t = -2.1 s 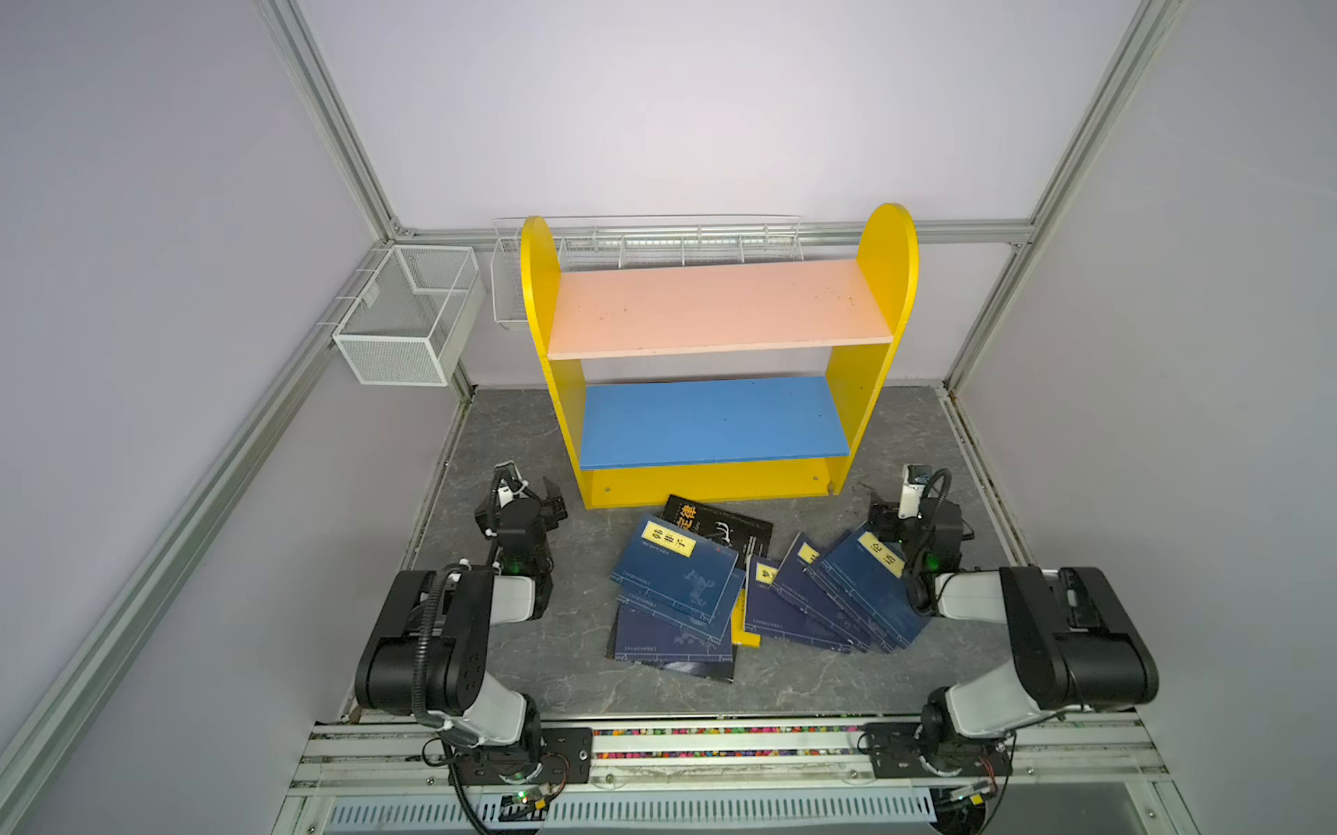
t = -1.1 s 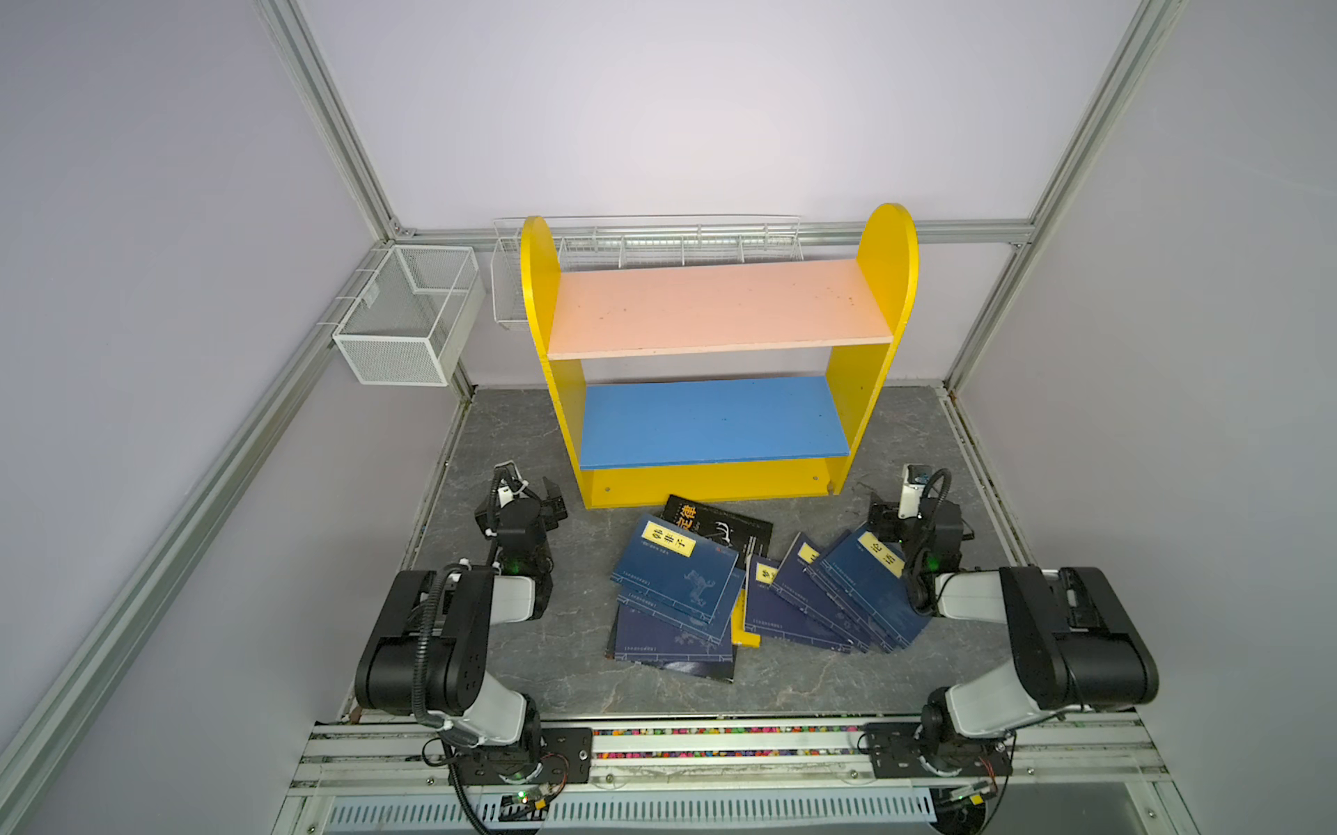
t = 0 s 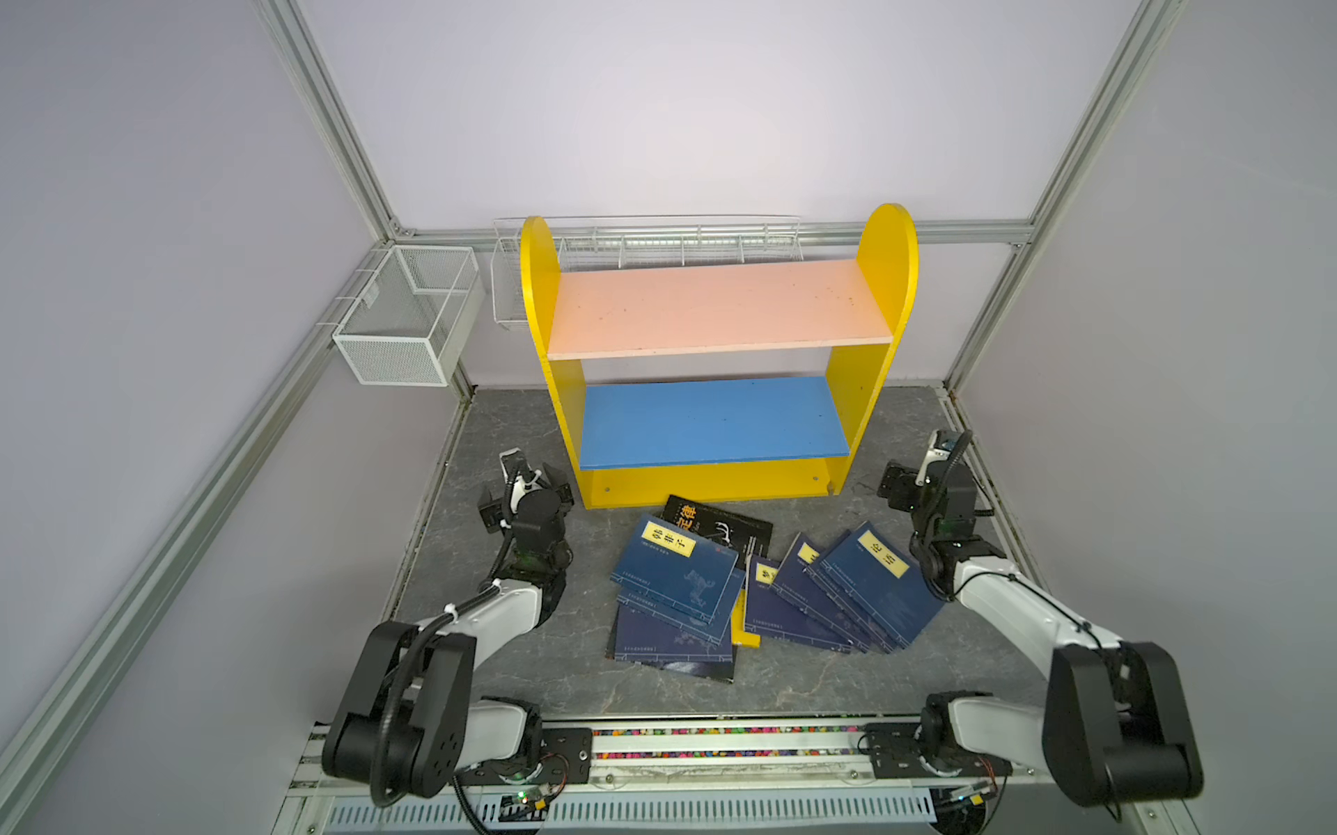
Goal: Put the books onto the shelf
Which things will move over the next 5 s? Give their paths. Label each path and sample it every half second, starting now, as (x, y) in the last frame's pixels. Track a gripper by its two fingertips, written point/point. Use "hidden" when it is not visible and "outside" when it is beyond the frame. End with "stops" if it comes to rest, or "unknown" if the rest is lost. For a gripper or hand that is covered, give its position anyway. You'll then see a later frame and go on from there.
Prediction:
blue book with yellow label: (677, 566) (677, 566) (677, 566) (677, 565) (678, 562) (682, 549) (688, 515) (688, 444) (672, 435) (637, 436) (637, 436)
robot's left gripper: (487, 486)/(542, 467) (512, 514)/(563, 483) (602, 539)/(649, 528) (617, 548)/(654, 541) (623, 557)/(636, 555) (631, 560)/(635, 559) (567, 545)/(596, 531) (533, 567)/(564, 538) (542, 562)/(574, 534) stops
robot's right gripper: (892, 463)/(942, 475) (774, 490)/(822, 484) (718, 582)/(753, 565) (705, 593)/(737, 581) (695, 567)/(726, 563) (706, 544)/(721, 545) (725, 508)/(728, 508) (722, 437)/(725, 436) (698, 436)/(701, 436) (684, 437)/(713, 437) (672, 470)/(692, 467)

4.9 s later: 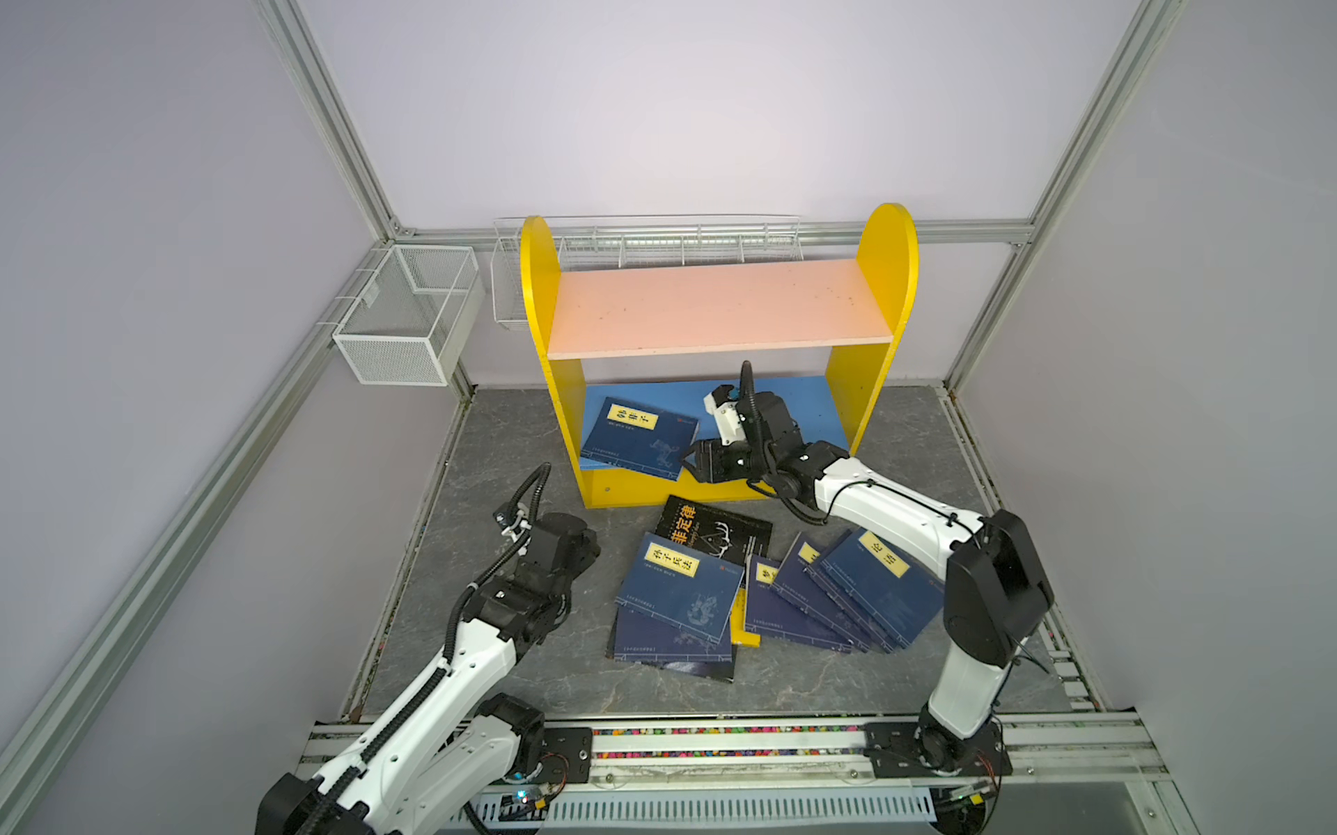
robot's left gripper: (548, 557)/(580, 529) (546, 554)/(579, 527) (546, 554)/(578, 527) (546, 554)/(578, 527) (547, 554)/(579, 528) (548, 552)/(582, 528) (556, 534)/(594, 515) (552, 462)/(589, 442) (555, 443)/(589, 425) (548, 423)/(586, 410) (550, 420)/(588, 407)
robot's right gripper: (680, 459)/(702, 456) (676, 480)/(693, 478) (674, 451)/(687, 450) (681, 445)/(696, 444) (675, 437)/(690, 436) (662, 416)/(677, 414) (706, 431)/(736, 431) (800, 403)/(846, 411) (832, 410)/(877, 420) (825, 437)/(868, 445) (854, 402)/(899, 410)

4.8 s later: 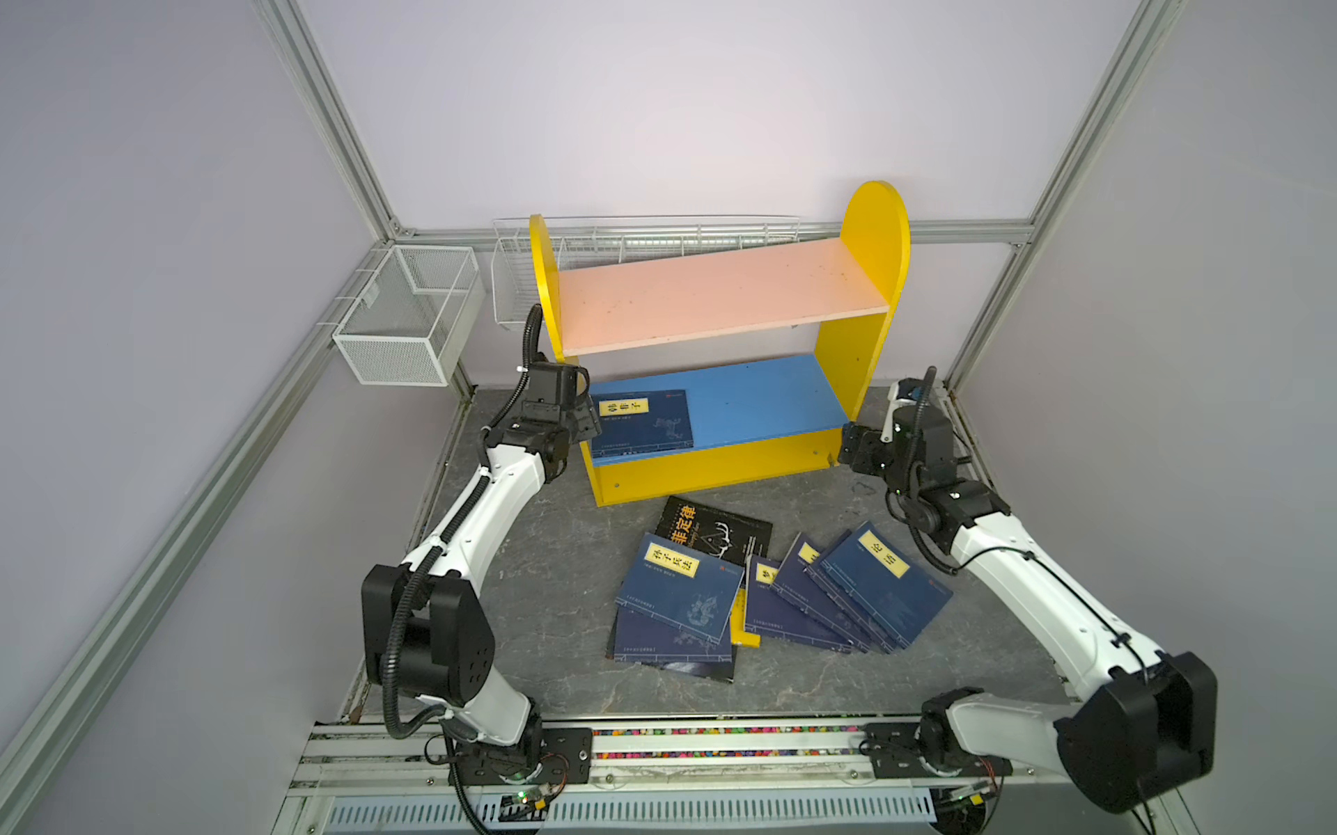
blue book with yellow label: (681, 584) (681, 584) (681, 584) (681, 584) (681, 584) (681, 584) (681, 584) (681, 584) (681, 584) (678, 578) (684, 549)
robot's left gripper: (548, 422)/(586, 410) (554, 421)/(591, 408) (551, 411)/(589, 397) (550, 406)/(587, 392) (548, 401)/(585, 387) (547, 405)/(586, 389) (525, 445)/(568, 422) (605, 540)/(650, 534) (616, 567)/(658, 565) (634, 572)/(661, 571) (619, 566)/(656, 564)
robot's right gripper: (845, 428)/(892, 436) (849, 370)/(885, 374) (861, 368)/(868, 368) (865, 382)/(872, 382) (869, 404)/(877, 404) (852, 409)/(893, 415) (805, 487)/(846, 483) (730, 618)/(754, 601) (715, 606)/(738, 597) (717, 589)/(736, 583) (715, 548)/(719, 547)

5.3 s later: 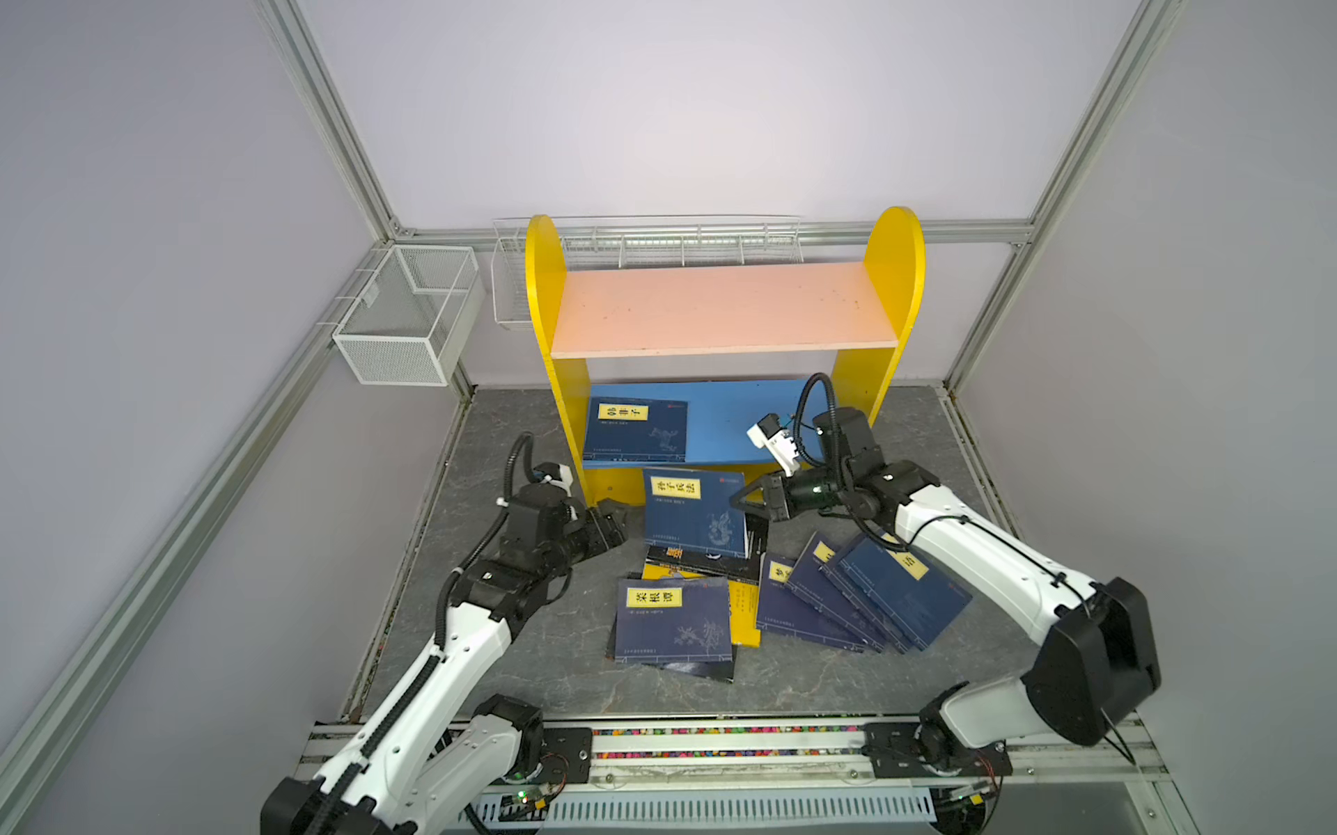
blue book with yellow label: (696, 511) (694, 463) (686, 482) (675, 478) (667, 462) (664, 451) (660, 439) (656, 428) (651, 420) (637, 427) (635, 422)
robot's left gripper: (588, 526)/(628, 510) (628, 523)/(648, 505) (639, 502)/(650, 495) (638, 487)/(639, 486) (629, 473)/(630, 472) (628, 466)/(628, 465) (626, 465)/(627, 464) (571, 495)/(585, 471) (530, 570)/(549, 536) stops
robot's right gripper: (731, 503)/(733, 502) (740, 464)/(741, 463) (731, 480)/(732, 480) (731, 479)/(744, 482) (726, 474)/(737, 479) (716, 474)/(723, 477) (711, 466)/(713, 466) (703, 446)/(705, 447) (691, 434)/(694, 435) (677, 442)/(680, 443) (673, 437)/(675, 438)

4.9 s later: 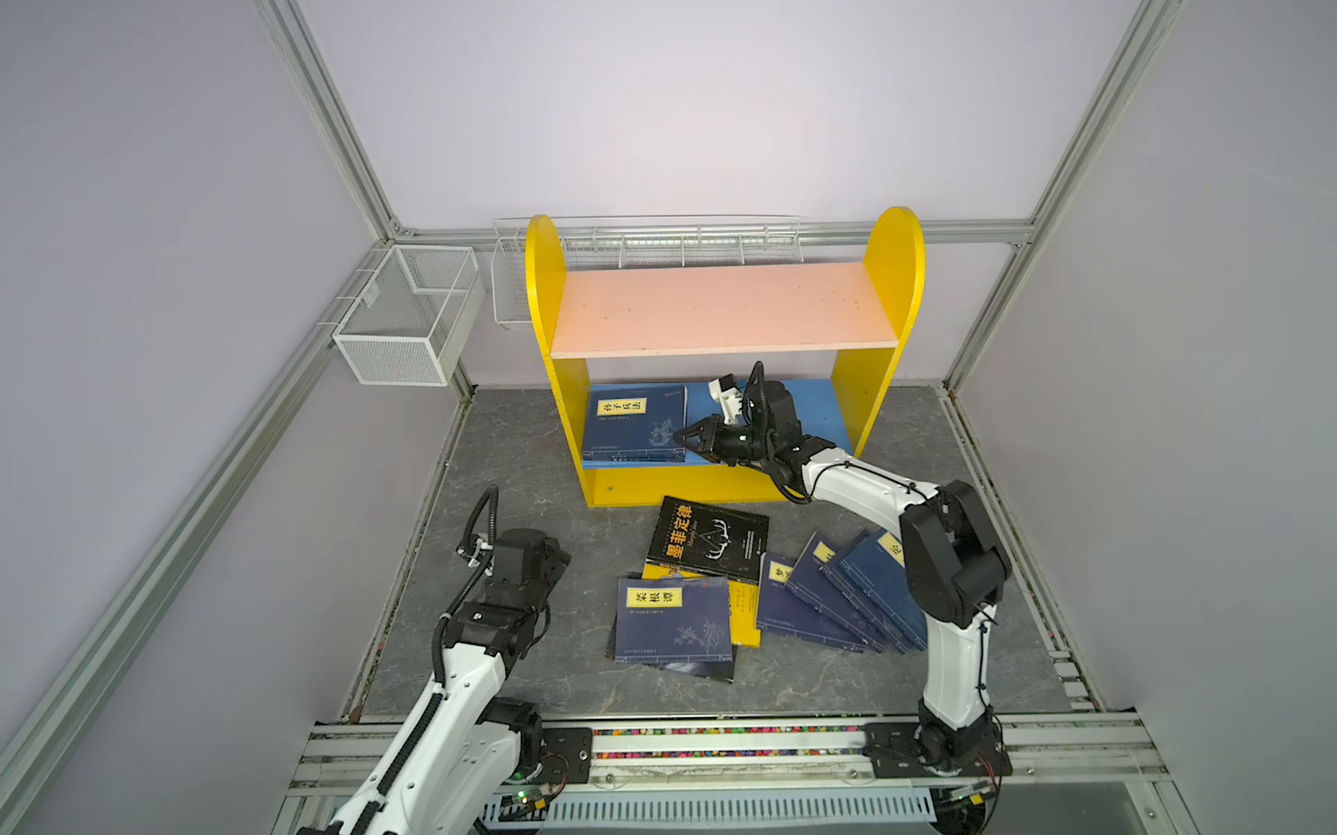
indigo book with yellow label: (673, 620) (673, 620) (673, 620) (673, 620) (673, 620) (673, 620) (673, 620) (673, 620) (671, 581) (670, 529) (669, 498)
robot's left gripper: (529, 579)/(552, 545) (529, 579)/(553, 545) (531, 579)/(554, 545) (542, 574)/(568, 543) (542, 571)/(568, 540) (540, 563)/(570, 535) (582, 579)/(617, 565) (613, 599)/(644, 594) (624, 598)/(631, 597) (584, 547)/(621, 530) (603, 507)/(621, 491)
robot's right gripper: (674, 437)/(676, 438) (665, 434)/(679, 440) (673, 441)/(698, 445) (683, 449)/(703, 449) (668, 437)/(684, 438) (670, 438)/(695, 437) (704, 546)/(727, 533) (722, 630)/(743, 616) (715, 611)/(723, 607) (707, 549)/(710, 548) (713, 509)/(714, 508)

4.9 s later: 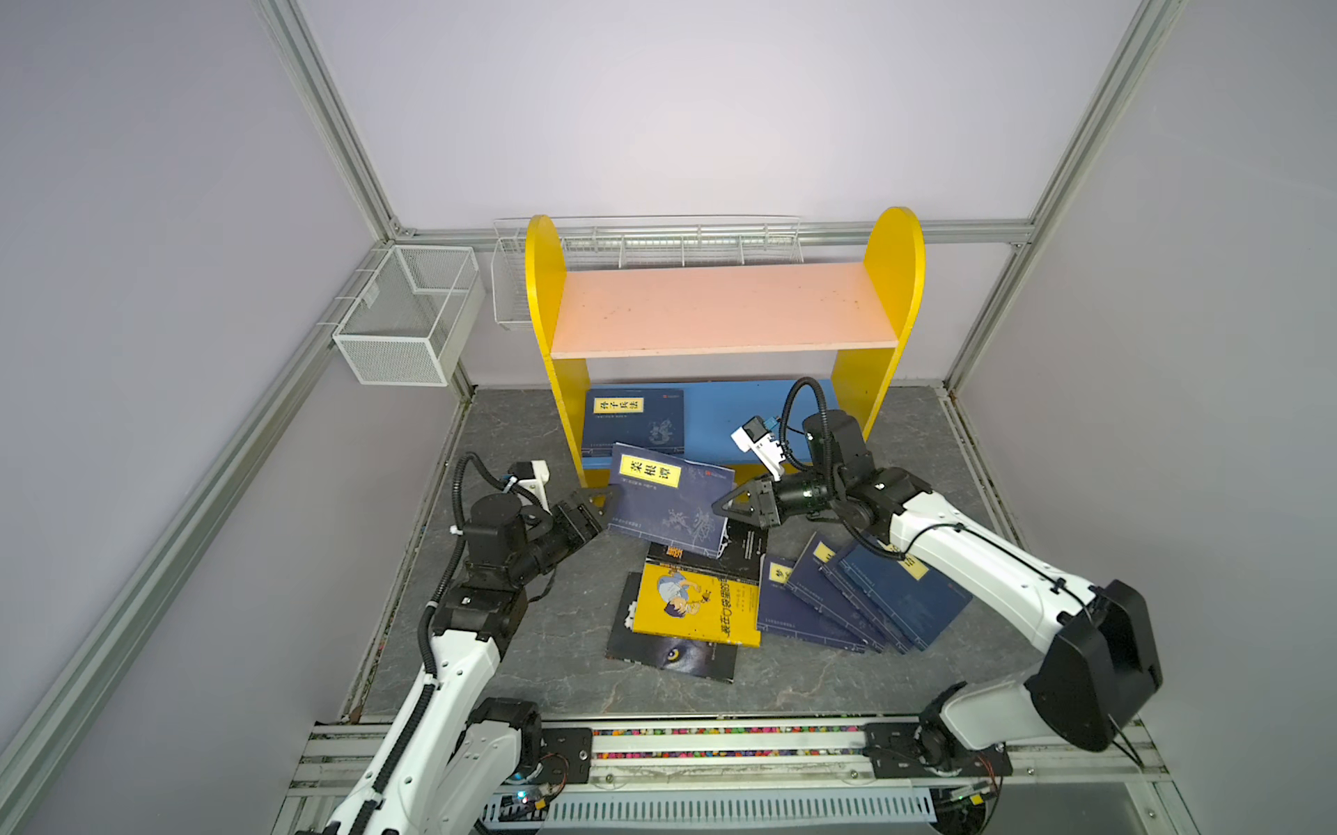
indigo book with yellow label: (668, 499) (670, 492) (674, 483) (670, 486) (660, 471) (656, 451) (659, 432) (648, 421) (635, 414) stops
robot's left gripper: (595, 510)/(617, 491) (612, 510)/(626, 497) (617, 508)/(630, 496) (629, 497)/(630, 496) (622, 482)/(623, 480) (620, 464)/(621, 463) (614, 478)/(623, 467) (537, 558)/(555, 522) (533, 581)/(556, 542) stops
robot's right gripper: (713, 509)/(715, 508) (714, 503)/(715, 502) (722, 489)/(723, 488) (713, 503)/(716, 503) (717, 493)/(731, 495) (701, 490)/(708, 491) (705, 481)/(707, 481) (686, 444)/(688, 444) (671, 435)/(673, 436) stops

